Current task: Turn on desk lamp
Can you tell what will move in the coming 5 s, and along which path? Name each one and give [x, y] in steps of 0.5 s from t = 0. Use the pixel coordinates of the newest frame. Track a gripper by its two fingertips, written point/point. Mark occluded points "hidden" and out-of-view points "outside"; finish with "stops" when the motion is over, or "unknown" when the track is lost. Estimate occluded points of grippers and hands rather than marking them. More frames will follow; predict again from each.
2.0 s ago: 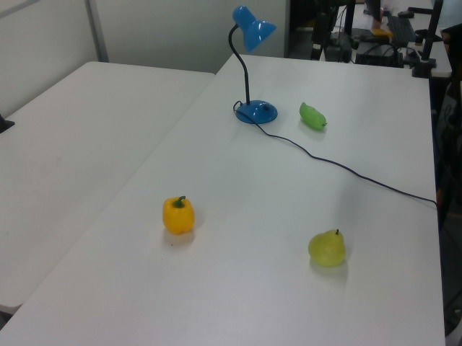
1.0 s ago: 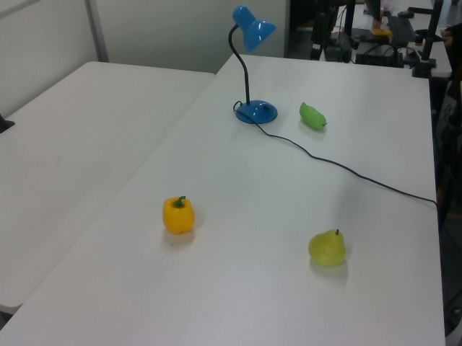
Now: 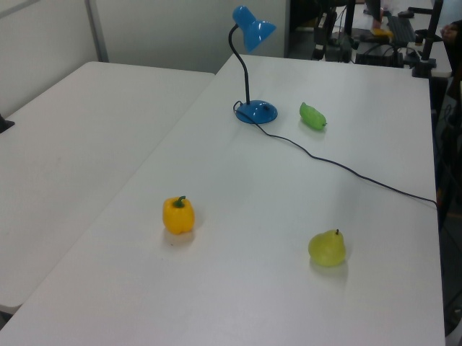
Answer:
gripper: [318, 58]/[318, 58] [321, 62]/[321, 62] [313, 68]/[313, 68] [295, 77]/[295, 77] [281, 89]/[281, 89] [276, 97]/[275, 97] [269, 99]/[269, 99] [267, 98]/[267, 98] [265, 102]/[265, 102] stops

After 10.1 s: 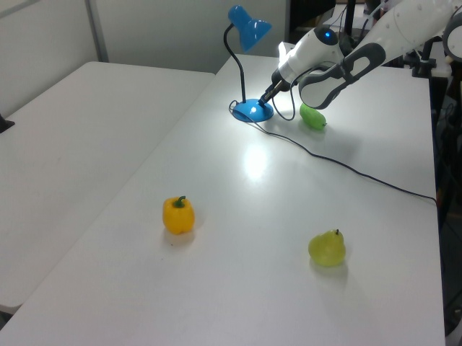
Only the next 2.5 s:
gripper: [261, 103]/[261, 103] [264, 102]/[264, 102] [284, 94]/[278, 100] [314, 76]/[302, 90] [344, 39]/[330, 48] [337, 45]/[325, 54]

